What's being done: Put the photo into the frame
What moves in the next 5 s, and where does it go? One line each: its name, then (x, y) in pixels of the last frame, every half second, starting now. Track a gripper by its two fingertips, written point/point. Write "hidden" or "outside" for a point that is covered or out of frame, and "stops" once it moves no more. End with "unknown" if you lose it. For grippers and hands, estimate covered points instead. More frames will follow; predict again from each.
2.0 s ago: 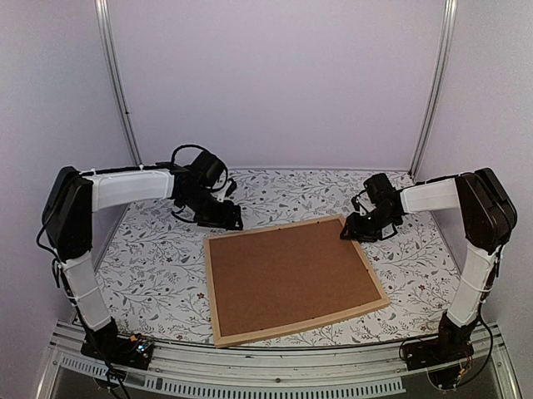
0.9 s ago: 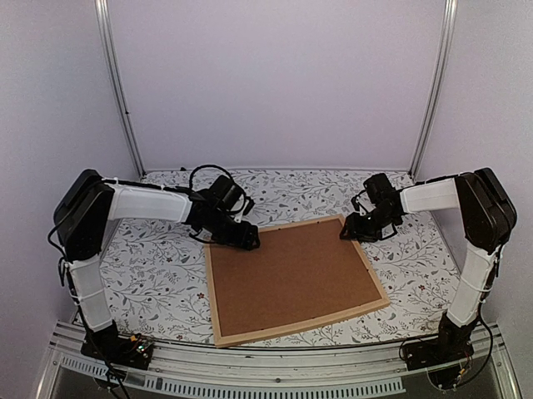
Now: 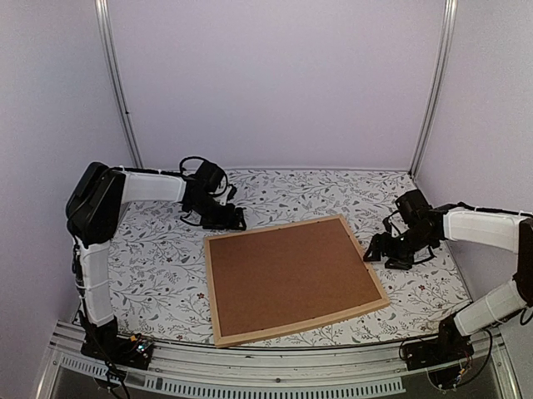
wooden picture frame: (289, 276) (289, 276) (289, 276) (284, 277) (283, 275) (306, 267) (306, 267) (306, 267) (304, 268) (301, 270) (298, 272)
brown backing board: (289, 275) (289, 275) (289, 275) (284, 276) (283, 274) (306, 266) (306, 266) (306, 266) (304, 267) (301, 269) (298, 271)
robot's left gripper: (224, 228)/(244, 228) (227, 228)/(247, 228) (227, 228)/(247, 228) (224, 238)/(242, 239) (220, 265)/(237, 267) (235, 283)/(251, 287) (224, 281)/(242, 285) (223, 287)/(242, 291) (228, 290)/(246, 294) (236, 293)/(254, 295) (229, 283)/(251, 286)
robot's right gripper: (364, 259)/(385, 266) (369, 286)/(392, 294) (366, 302)/(389, 310) (358, 292)/(381, 302) (347, 239)/(368, 248) (337, 211)/(355, 218) (344, 223)/(363, 230) (345, 234)/(363, 242) (342, 235)/(360, 243) (335, 236)/(352, 244) (332, 239)/(351, 248)

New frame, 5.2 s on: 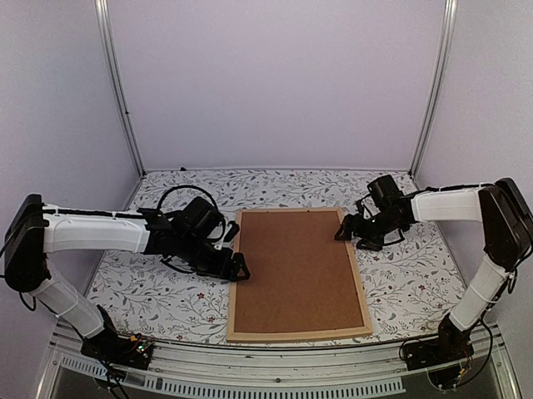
robot's left gripper: (226, 274)/(249, 278) (223, 289)/(242, 291) (199, 312)/(219, 315) (200, 309)/(225, 314) (182, 283)/(210, 284) (179, 280)/(207, 282) (179, 282)/(207, 283) (179, 282)/(207, 283) (187, 280)/(212, 281) (200, 303)/(223, 307) (224, 309)/(243, 311)
robot's right gripper: (336, 238)/(357, 246) (325, 246)/(350, 249) (301, 276)/(326, 269) (238, 303)/(267, 285) (231, 319)/(263, 303) (232, 324)/(265, 310) (232, 326)/(264, 313) (236, 319)/(266, 307) (248, 319)/(280, 305) (303, 294)/(337, 283) (338, 288)/(370, 285)

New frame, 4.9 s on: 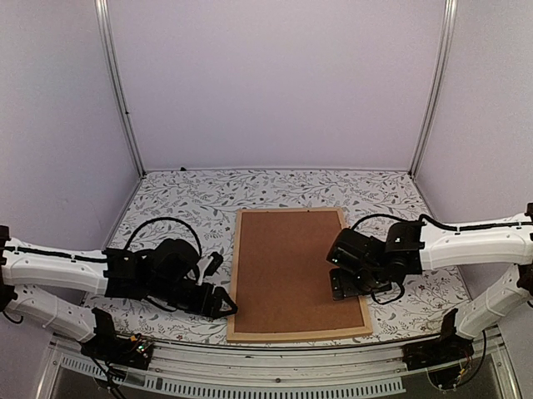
wooden picture frame: (297, 273) (297, 273) (297, 273) (289, 269) (285, 266) (282, 264) (277, 262) (269, 262) (261, 265) stops
brown backing board: (297, 272) (297, 272) (297, 272) (289, 268) (285, 265) (282, 264) (277, 261) (269, 261) (261, 264) stops
robot's left gripper: (218, 309)/(236, 311) (229, 313)/(249, 314) (233, 313)/(253, 314) (230, 307)/(251, 306) (227, 305)/(247, 303) (226, 306)/(249, 307) (222, 302)/(247, 307) (207, 294)/(235, 303) (204, 276)/(236, 283) (201, 283)/(230, 287) (208, 283)/(236, 285)
robot's right gripper: (334, 287)/(367, 282) (341, 286)/(370, 287) (337, 295)/(363, 298) (330, 291)/(355, 296) (323, 284)/(348, 289) (320, 281)/(345, 286) (316, 279)/(341, 284) (304, 285)/(329, 290) (298, 295)/(321, 300) stops

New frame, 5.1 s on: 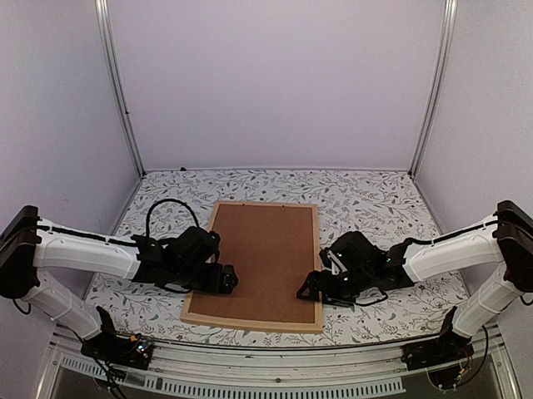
wooden picture frame: (259, 265) (259, 265) (262, 264) (265, 264) (271, 265) (274, 264) (276, 264) (277, 264) stops
brown backing board: (259, 264) (259, 264) (262, 264) (265, 263) (271, 264) (274, 263) (276, 263) (277, 263) stops
robot's left gripper: (208, 281)/(236, 284) (192, 288)/(221, 291) (195, 294)/(222, 295) (203, 295)/(227, 291) (213, 300)/(234, 293) (216, 298)/(235, 289) (219, 296)/(237, 287) (222, 300)/(236, 287) (224, 299)/(233, 284) stops
robot's right gripper: (298, 297)/(322, 302) (298, 296)/(323, 302) (298, 297)/(322, 302) (303, 293)/(328, 298) (310, 293)/(337, 296) (312, 293)/(340, 295) (314, 294)/(343, 295) (315, 292)/(344, 293) (316, 290)/(345, 292) stops

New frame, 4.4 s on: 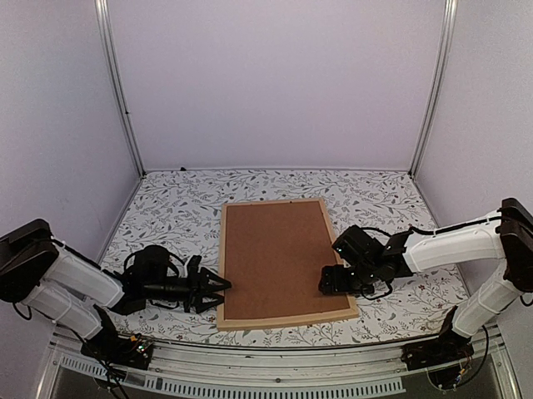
robot's left gripper: (226, 298)/(232, 285) (227, 297)/(232, 284) (227, 295)/(239, 285) (227, 296)/(244, 289) (227, 295)/(244, 292) (226, 294)/(240, 288) (226, 293)/(237, 284) (226, 292)/(235, 282) (226, 291)/(233, 280) (229, 293)/(232, 280) (230, 287)/(232, 275)
robot's right gripper: (317, 289)/(346, 290) (318, 288)/(347, 289) (317, 288)/(346, 289) (317, 287)/(346, 288) (317, 287)/(346, 288) (316, 287)/(345, 288) (315, 286)/(345, 287) (316, 281)/(345, 287) (316, 279)/(345, 287) stops

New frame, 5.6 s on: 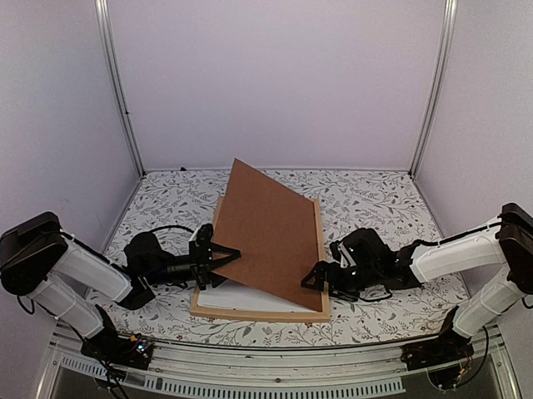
wooden picture frame: (264, 258) (265, 257) (266, 257) (267, 257) (267, 257) (267, 257) (270, 256) (271, 256) (272, 255) (273, 254) (274, 252)
white photo sheet: (264, 258) (265, 257) (266, 257) (267, 257) (267, 257) (267, 257) (270, 256) (271, 256) (272, 255) (273, 254) (274, 252)
robot's left gripper: (243, 266)/(241, 255) (237, 255)/(243, 242) (228, 266)/(240, 254) (226, 269)/(239, 258) (227, 271)/(240, 260) (226, 271)/(240, 261) (222, 274)/(237, 263) (201, 274)/(218, 265) (197, 279)/(217, 271) (192, 270)/(210, 259) (194, 278)/(209, 265)
robot's right gripper: (301, 284)/(326, 294) (297, 265)/(323, 273) (271, 272)/(300, 265) (248, 302)/(278, 278) (248, 302)/(275, 276) (254, 296)/(278, 275) (259, 293)/(283, 275) (266, 295)/(289, 279) (266, 292)/(289, 277) (267, 284)/(288, 271) (275, 275)/(295, 266)

